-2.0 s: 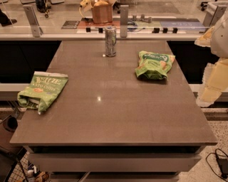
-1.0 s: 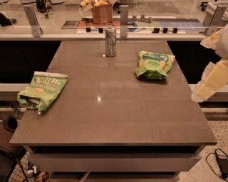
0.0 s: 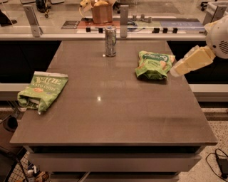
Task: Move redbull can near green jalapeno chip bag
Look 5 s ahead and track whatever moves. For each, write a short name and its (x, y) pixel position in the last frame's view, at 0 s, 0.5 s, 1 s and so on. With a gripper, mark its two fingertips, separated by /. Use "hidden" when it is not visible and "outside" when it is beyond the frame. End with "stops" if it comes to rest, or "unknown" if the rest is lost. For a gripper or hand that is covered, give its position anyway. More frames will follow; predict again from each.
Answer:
robot gripper with yellow fingers: (173, 73)/(206, 27) (162, 67)/(193, 28) (150, 62)/(181, 30) (141, 58)/(171, 30) (135, 55)/(164, 29) (129, 53)/(156, 29) (120, 52)/(146, 30) (114, 49)/(140, 29) (110, 46)/(136, 27) (107, 45)/(133, 26) (104, 45)/(129, 27)

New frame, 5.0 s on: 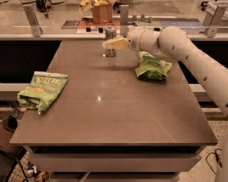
silver Red Bull can: (111, 42) (110, 42) (110, 42) (109, 42) (107, 42) (106, 42) (106, 42) (106, 41) (104, 41) (102, 43) (100, 47)
robot gripper with yellow fingers: (104, 45)/(129, 27) (103, 43)/(123, 29) (101, 41)/(117, 30) (100, 39)/(111, 32) (100, 38)/(107, 33) (100, 38)/(106, 33) (99, 38)/(106, 33) (99, 37)/(106, 32) (97, 37)/(105, 32) (95, 39)/(102, 33) (92, 43)/(99, 37)

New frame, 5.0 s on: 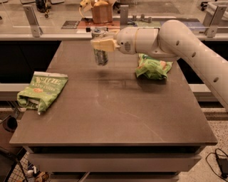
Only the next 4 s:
silver Red Bull can: (100, 47) (93, 51) (85, 55) (81, 62) (76, 70) (73, 75) stops
robot gripper with yellow fingers: (92, 43)/(99, 37) (84, 47)/(92, 41) (75, 52)/(83, 44) (71, 59)/(79, 52) (67, 67)/(75, 59) (63, 72)/(72, 64) (62, 74)/(71, 65) (61, 75)/(72, 65) (59, 80)/(76, 64)

